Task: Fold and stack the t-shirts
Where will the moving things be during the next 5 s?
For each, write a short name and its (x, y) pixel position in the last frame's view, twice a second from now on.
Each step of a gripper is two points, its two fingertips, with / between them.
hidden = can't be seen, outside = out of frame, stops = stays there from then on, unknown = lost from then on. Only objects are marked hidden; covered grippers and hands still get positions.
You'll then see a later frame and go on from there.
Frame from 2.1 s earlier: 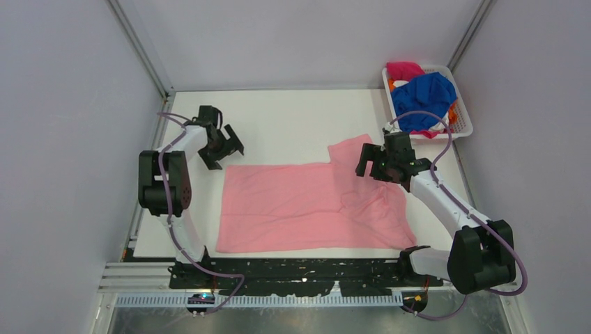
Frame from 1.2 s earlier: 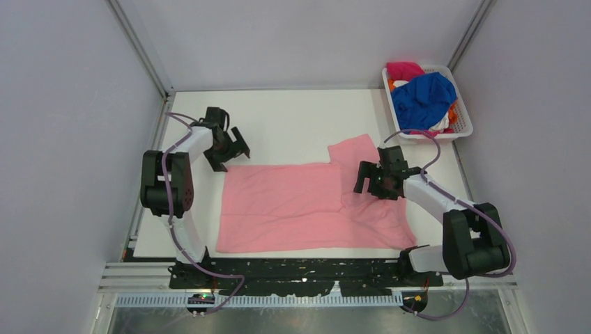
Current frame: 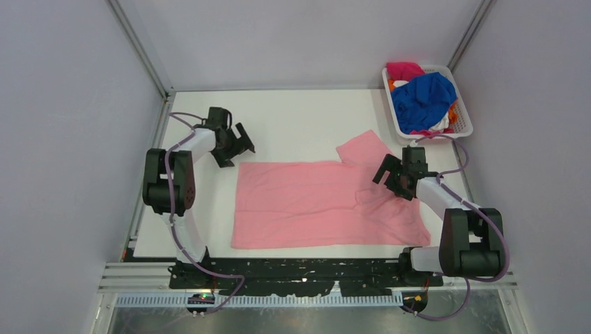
pink t-shirt: (332, 199) (332, 199) (332, 199) (332, 199) (332, 199) (332, 199) (332, 200) (332, 200) (332, 202) (332, 209) (331, 214)
robot's left gripper: (234, 164)/(254, 151) (244, 164)/(261, 155) (251, 166)/(251, 165) (250, 161)/(250, 161) (250, 168)/(250, 168) (251, 166)/(252, 166) (252, 166)/(252, 166) (252, 165)/(252, 165) (249, 175)/(249, 175) (246, 184)/(246, 184) (240, 187)/(240, 187)
robot's right gripper: (375, 180)/(396, 192) (374, 182)/(396, 193) (374, 179)/(396, 191) (376, 170)/(397, 181) (365, 134)/(389, 142) (361, 120)/(382, 124) (361, 133)/(377, 135) (371, 137)/(372, 137) (380, 149)/(381, 149) (393, 167)/(394, 167) (400, 186)/(401, 186)

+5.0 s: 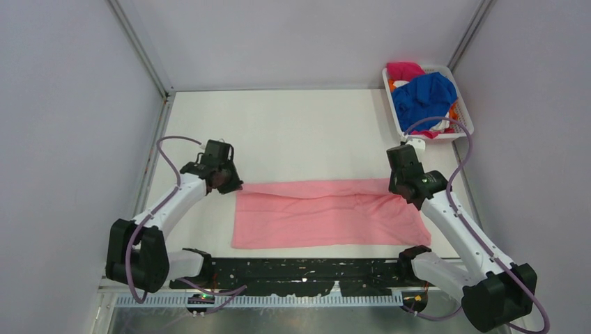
pink t-shirt: (331, 214) (331, 215) (331, 215) (331, 215) (331, 215) (331, 215) (330, 215) (327, 210) (306, 188) (311, 183) (312, 180)
robot's left gripper: (240, 187)/(240, 187) (236, 195)/(237, 195) (219, 213)/(243, 203) (242, 201)/(264, 192) (247, 205)/(269, 196) (245, 204)/(267, 195) (249, 203)/(271, 195) (262, 209)/(282, 203) (267, 224)/(288, 220) (293, 225)/(314, 222) (304, 227)/(326, 225)
robot's right gripper: (399, 185)/(401, 185) (400, 194)/(403, 194) (382, 220)/(410, 225) (358, 185)/(383, 192) (354, 194)/(377, 200) (343, 221)/(365, 223) (355, 211)/(378, 217) (362, 189)/(381, 202) (322, 131)/(341, 141) (307, 109)/(324, 117) (290, 100)/(304, 110)

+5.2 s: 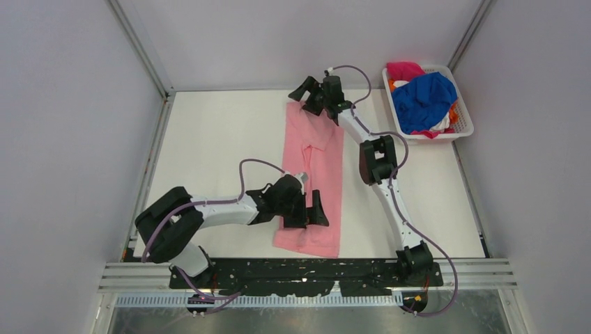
pink t-shirt: (312, 179) (312, 179) (312, 179) (312, 179) (312, 179) (312, 179) (312, 181) (312, 177) (312, 163) (312, 157) (311, 155)
robot's left gripper: (306, 226)/(328, 223) (302, 221)/(324, 221) (266, 238)/(288, 240) (279, 242)/(284, 242) (281, 248)/(282, 248) (284, 251)/(284, 251) (281, 253)/(281, 253) (287, 246)/(287, 246) (290, 195)/(290, 195) (289, 170)/(289, 170) (287, 164)/(293, 162)
robot's right gripper: (287, 98)/(301, 108) (288, 97)/(303, 105) (314, 109)/(335, 113) (336, 193)/(359, 196) (332, 241)/(351, 239) (329, 256)/(341, 255) (337, 256)/(338, 256) (337, 245)/(338, 245) (335, 198)/(336, 198) (335, 172)/(336, 173) (332, 163)/(336, 164)

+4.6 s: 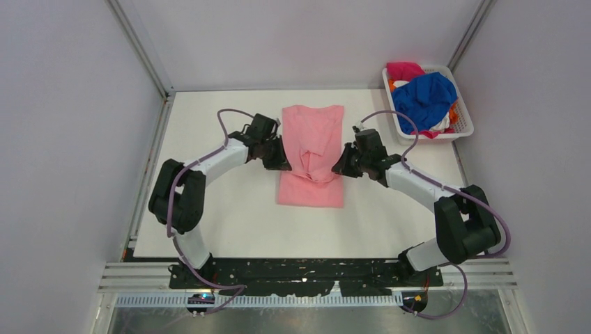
pink t-shirt: (311, 156) (311, 155) (311, 155) (311, 155) (311, 155) (311, 155) (311, 155) (311, 155) (311, 156) (306, 179) (306, 184)
robot's left gripper: (289, 168)/(290, 168) (280, 159)/(296, 152) (265, 167)/(286, 158) (257, 191)/(279, 182) (266, 197)/(285, 190) (275, 200)/(286, 197) (279, 201)/(285, 199) (282, 200)/(282, 200) (282, 201)/(282, 200) (273, 228)/(274, 228) (270, 227)/(270, 227)
robot's right gripper: (334, 170)/(335, 170) (328, 151)/(340, 157) (321, 159)/(340, 163) (298, 161)/(316, 163) (313, 154)/(334, 157) (336, 187)/(357, 190) (337, 193)/(359, 196) (332, 203)/(346, 204) (335, 204)/(337, 204) (338, 224)/(339, 224) (340, 222)/(341, 221)

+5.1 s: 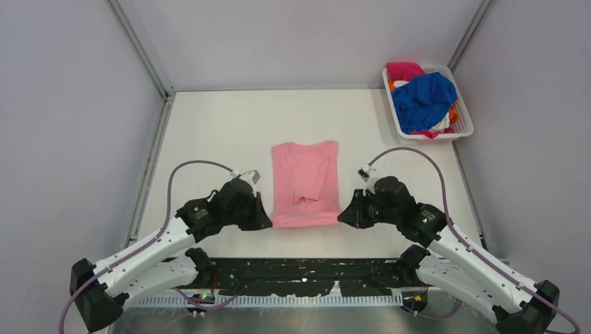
pink t-shirt: (306, 185) (307, 175) (307, 172) (306, 167) (306, 166) (307, 165) (307, 165) (307, 165) (284, 159) (250, 148) (216, 136)
robot's left gripper: (270, 223)/(270, 223) (270, 179)/(270, 178) (271, 151)/(272, 151) (269, 144)/(270, 144) (273, 144)/(274, 144) (262, 147)/(281, 140) (271, 161)/(281, 157) (283, 160)/(284, 160) (261, 150)/(262, 150) (223, 135)/(223, 135) (187, 124)/(188, 124)
robot's right gripper: (340, 218)/(341, 218) (343, 176)/(344, 176) (340, 150)/(341, 150) (333, 140)/(334, 140) (335, 140)/(336, 140) (327, 132)/(347, 138) (340, 147)/(361, 153) (350, 149)/(373, 153) (358, 148)/(381, 153) (366, 148)/(391, 153) (372, 150)/(398, 156)

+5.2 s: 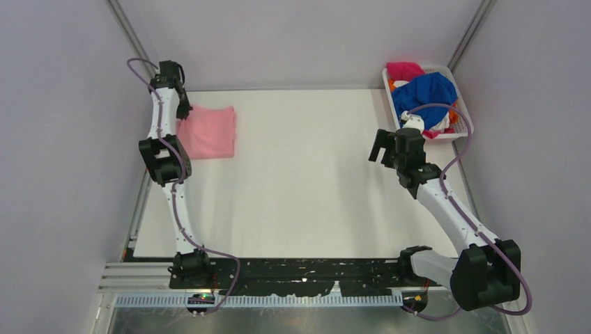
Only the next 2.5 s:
robot's left gripper: (183, 118)/(184, 117) (178, 109)/(178, 109) (159, 115)/(181, 104) (184, 110)/(210, 100) (234, 193)/(260, 192) (233, 182)/(260, 180)
robot's right gripper: (374, 150)/(400, 156) (376, 151)/(402, 156) (376, 151)/(403, 156) (375, 153)/(401, 160) (372, 173)/(397, 179) (373, 176)/(397, 183)

